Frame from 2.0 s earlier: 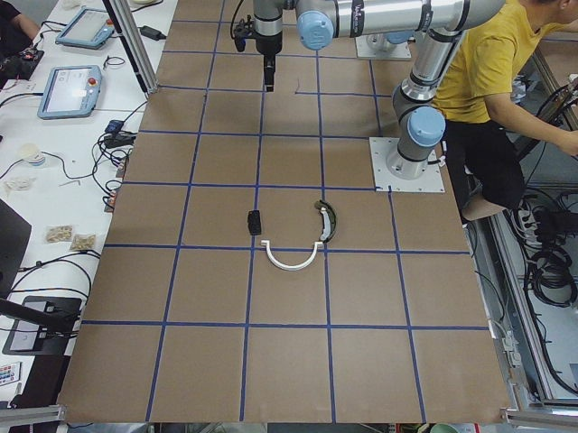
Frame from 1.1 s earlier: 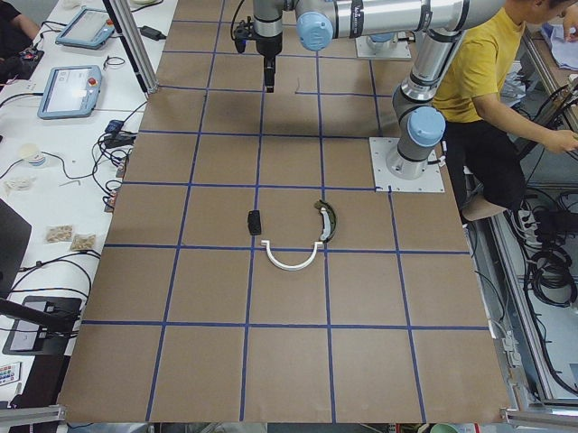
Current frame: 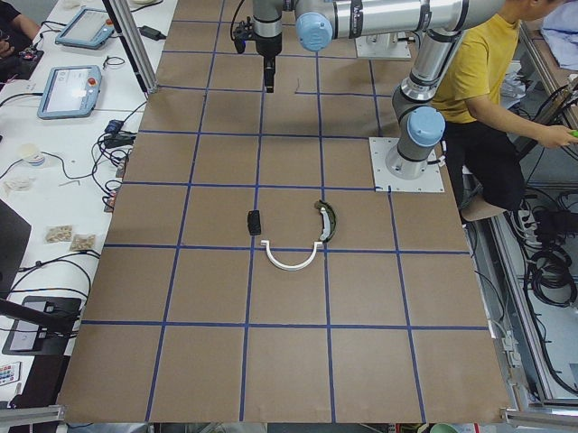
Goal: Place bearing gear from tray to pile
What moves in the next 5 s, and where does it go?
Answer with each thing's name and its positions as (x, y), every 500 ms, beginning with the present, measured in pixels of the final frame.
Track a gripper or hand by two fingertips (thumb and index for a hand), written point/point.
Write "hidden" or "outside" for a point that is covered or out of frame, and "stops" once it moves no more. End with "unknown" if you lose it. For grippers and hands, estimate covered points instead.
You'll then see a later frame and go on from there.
robot's right gripper: outside outside outside outside outside outside outside outside (272, 33)/(271, 30) (284, 72)/(284, 71) (284, 91)/(284, 91)

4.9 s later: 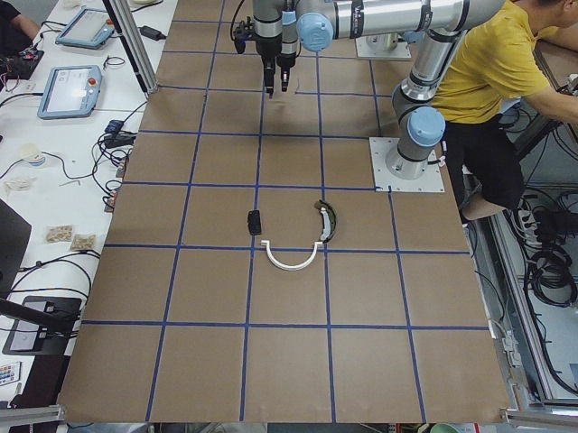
small black bearing gear: (284, 89) hidden hidden hidden hidden hidden hidden (271, 102) (270, 100) stops
robot's left gripper: (270, 93)/(271, 75) (270, 94)/(270, 75) (269, 100)/(268, 81) (269, 98)/(260, 81) (271, 98)/(258, 86) (274, 102)/(260, 92) (276, 105)/(262, 95) (274, 105)/(265, 99) (270, 103)/(267, 101) (267, 100)/(267, 100) (264, 97)/(264, 97)
robot's right gripper: (285, 91)/(285, 91) (271, 66)/(271, 63) (267, 6)/outside outside outside outside outside outside outside outside outside

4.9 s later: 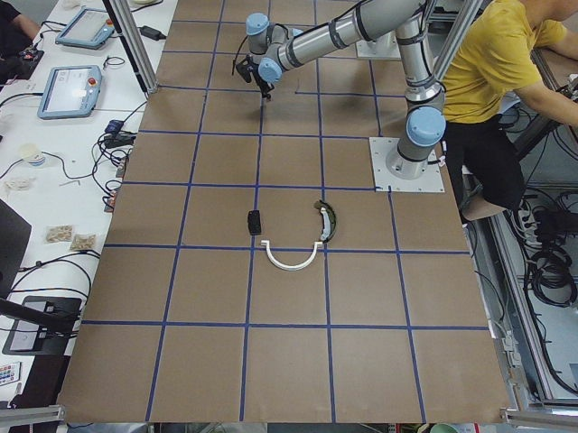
small black bearing gear: (268, 97) (267, 99) (267, 98) (268, 96) (261, 119) (254, 143) (247, 167) (280, 217) (285, 227) (286, 233) (287, 236)
small black bearing gear: hidden (282, 9) (285, 15) (288, 22) hidden hidden hidden (276, 97) stops
hand on the left: outside outside outside outside outside outside (478, 158)/(474, 168) (477, 165)/(472, 174) (477, 168)/(471, 177) (476, 171)/(470, 180) (480, 166)/(474, 175)
hand on the right: outside outside outside outside outside outside (494, 113)/(499, 120) (487, 148)/(490, 154) (505, 153)/(503, 160) (524, 155)/(517, 163) (530, 153)/(521, 163)
robot's left gripper: (265, 98)/(265, 97) (266, 100)/(262, 92) (270, 103)/(264, 90) (270, 98)/(268, 95) (259, 100)/(258, 98) (242, 125)/(242, 123) (252, 177)/(252, 174) (286, 218)/(285, 215) (290, 222)/(290, 218) (286, 220)/(285, 207) (266, 186)/(264, 165)
robot's right gripper: outside (281, 4)/(281, 2) (285, 20)/(285, 17) (289, 24)/(289, 21) (288, 28)/(289, 25) (291, 57)/(292, 54) (294, 96)/(295, 93) (282, 95)/(283, 90) (263, 57)/(266, 44) (269, 10)/outside outside

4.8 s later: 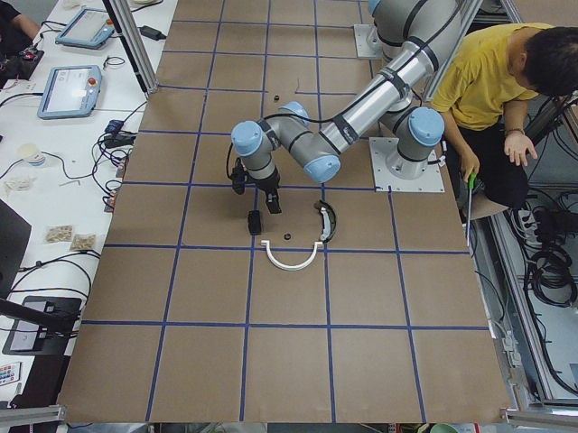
small black bearing gear: (276, 97) (276, 97) (276, 97) (276, 98) (276, 99) (275, 100) (266, 107) (257, 114) (255, 136) (264, 186) (273, 216)
hand on the left: (476, 172)/(470, 181) (484, 157)/(481, 166) (492, 142)/(492, 152) (496, 135)/(496, 146) (499, 130)/(499, 142) (502, 125)/(502, 138) (504, 124)/(504, 137) (505, 123)/(505, 137) (499, 129)/(499, 142) (482, 149)/(479, 159) (472, 157)/(468, 166)
hand on the right: (536, 156)/(526, 165) (522, 149)/(516, 159) (508, 142)/(506, 154) (507, 136)/(503, 147) (508, 130)/(502, 139) (509, 124)/(501, 133) (510, 123)/(503, 131) (512, 122)/(504, 130) (511, 120)/(504, 129) (506, 119)/(500, 129) (504, 118)/(499, 128)
robot's left gripper: (277, 208)/(275, 187) (255, 151)/(254, 132) (257, 109)/(259, 92) (266, 101)/(268, 84) (274, 103)/(275, 88) (276, 103)/(276, 92) (276, 101)/(277, 97) (268, 104)/(268, 101) (247, 141)/(246, 136) (258, 188)/(258, 183) (278, 222)/(277, 216)

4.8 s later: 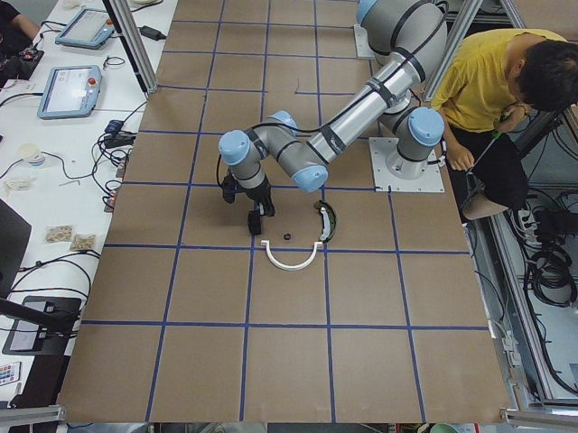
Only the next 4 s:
small black bearing gear: (270, 214) (276, 219) (281, 225) (285, 229) stops
hand on the left: (471, 160)/(468, 169) (472, 154)/(468, 162) (472, 148)/(468, 156) stops
hand on the right: (503, 118)/(498, 129) (506, 117)/(500, 127) (509, 116)/(503, 125) (510, 115)/(503, 124) (505, 111)/(499, 124) (500, 108)/(494, 124) (497, 107)/(491, 123) stops
robot's left gripper: (269, 211)/(269, 205) (283, 227)/(282, 222) (283, 231)/(283, 225) (285, 233)/(284, 223) (277, 230)/(275, 207) (256, 180)/(256, 159) (252, 114)/(254, 95) (257, 89)/(260, 71) (263, 91)/(266, 72)

